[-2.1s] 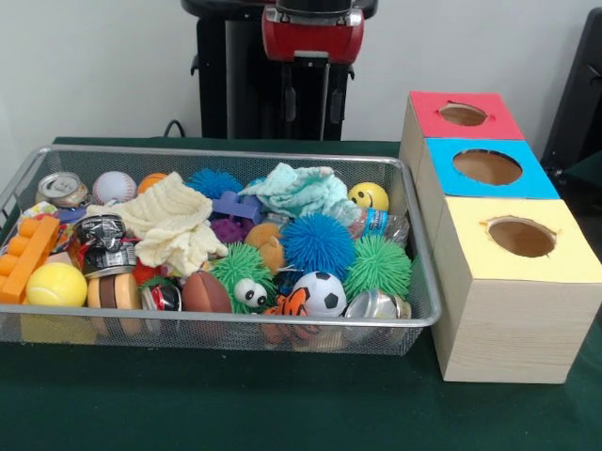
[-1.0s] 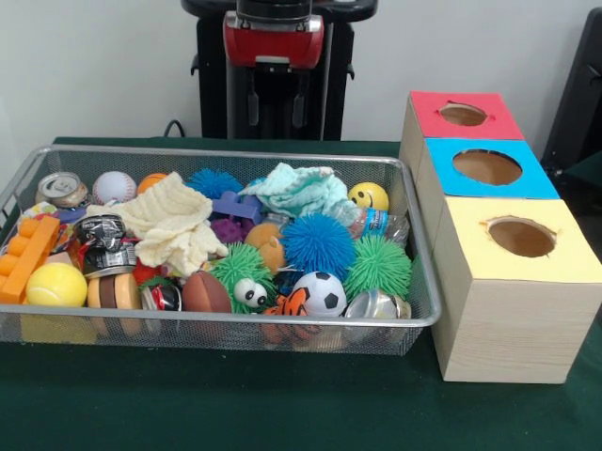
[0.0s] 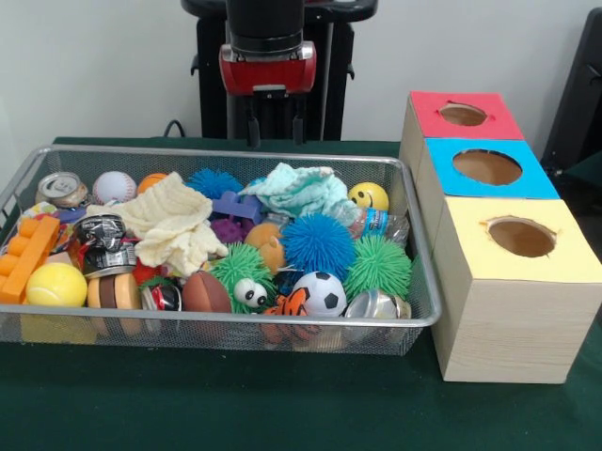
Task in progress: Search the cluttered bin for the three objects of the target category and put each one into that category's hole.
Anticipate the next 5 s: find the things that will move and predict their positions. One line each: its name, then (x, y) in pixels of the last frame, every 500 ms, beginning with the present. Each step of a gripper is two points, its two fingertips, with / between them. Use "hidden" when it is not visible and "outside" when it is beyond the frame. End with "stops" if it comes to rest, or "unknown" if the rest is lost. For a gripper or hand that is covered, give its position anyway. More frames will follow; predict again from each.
gripper: (290, 145)/(256, 147) (295, 142)/(260, 145) (306, 145)/(269, 148) (312, 151)/(272, 155) (288, 148)/(246, 153) (271, 147)/(229, 152) (287, 156)/(245, 162) (274, 161)/(232, 166) (246, 171)/(203, 175) (213, 175)/(167, 177) (181, 177)/(134, 178)

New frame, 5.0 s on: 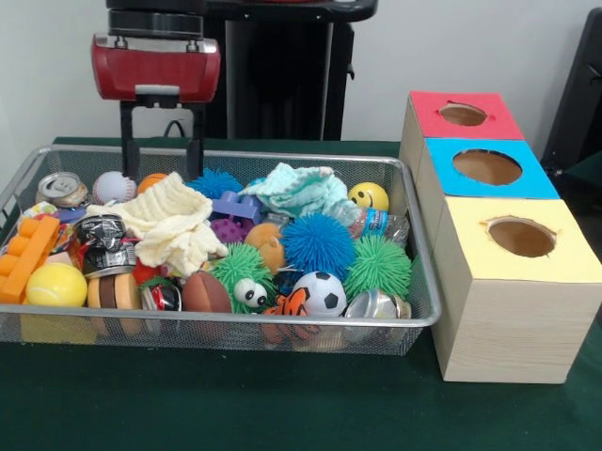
gripper: (181, 177)/(134, 178) (155, 191)/(110, 193) (166, 201)/(122, 203) (170, 202)/(126, 205) (184, 206)/(141, 210) (197, 213)/(155, 218) (217, 207)/(177, 213) (228, 206)/(190, 212) (212, 207)/(173, 213) (189, 210)/(151, 216) (218, 222)/(182, 230)

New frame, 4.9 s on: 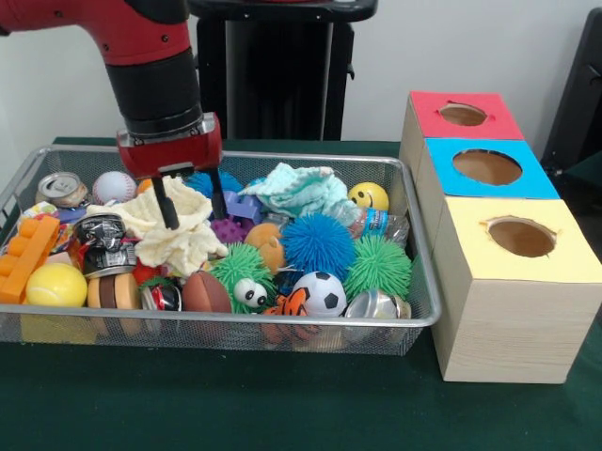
gripper: (211, 221)/(175, 229) (268, 193)/(235, 204) (307, 151)/(275, 167) (348, 138)/(318, 156) (400, 111)/(379, 133) (423, 76)/(410, 100) (417, 82)/(412, 104) (414, 95)/(413, 115) (416, 114)/(418, 132) (405, 134)/(407, 151) (388, 153)/(389, 171)

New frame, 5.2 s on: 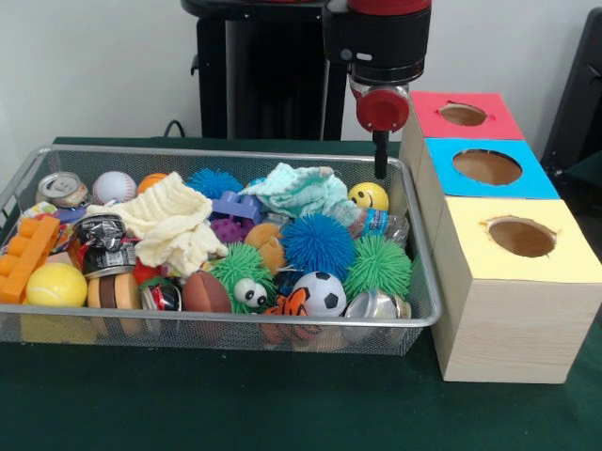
gripper: (386, 157)/(387, 175) (387, 158)/(388, 176) (392, 168)/(393, 185) (393, 178)/(395, 194) (396, 181)/(399, 197) (386, 190)/(390, 205) (376, 197)/(379, 211) (383, 200)/(387, 215) (391, 203)/(395, 218) (387, 203)/(391, 218) (386, 207)/(391, 221)

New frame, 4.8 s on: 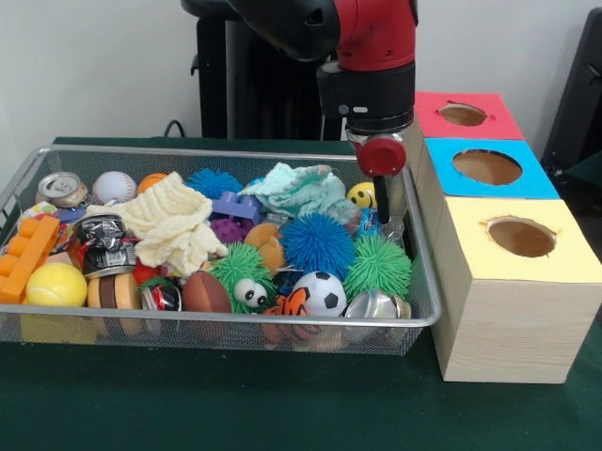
clear plastic bottle with blue label: (365, 221) (367, 222) (367, 222) (366, 222) (364, 222) (364, 222) (361, 219) (359, 215) (349, 190) (354, 143) (382, 94)
gripper: (385, 204)/(390, 219) (390, 213)/(397, 226) (392, 214)/(399, 226) (386, 214)/(394, 227) (382, 215)/(389, 228) (384, 216)/(391, 229) (385, 223)/(386, 224) (383, 222)/(383, 223) (370, 185)/(370, 186) (365, 137)/(365, 138) (405, 81)/(406, 81)

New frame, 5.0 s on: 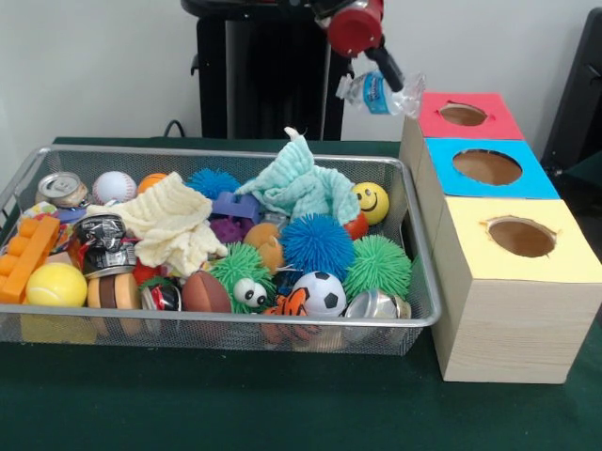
clear plastic bottle with blue label: (382, 94) (421, 60) (461, 58) (485, 64) (502, 60) (515, 49) (519, 48) (526, 51) (534, 52) (529, 65) (519, 81)
gripper: (404, 82)/(404, 83) (444, 45)/(444, 46) (484, 43)/(485, 44) (511, 46)/(511, 47) (523, 41)/(523, 41) (533, 23)/(534, 23) (535, 21)/(535, 20) (542, 18)/(542, 18) (549, 21)/(549, 20) (545, 33)/(545, 33) (532, 52)/(533, 51)

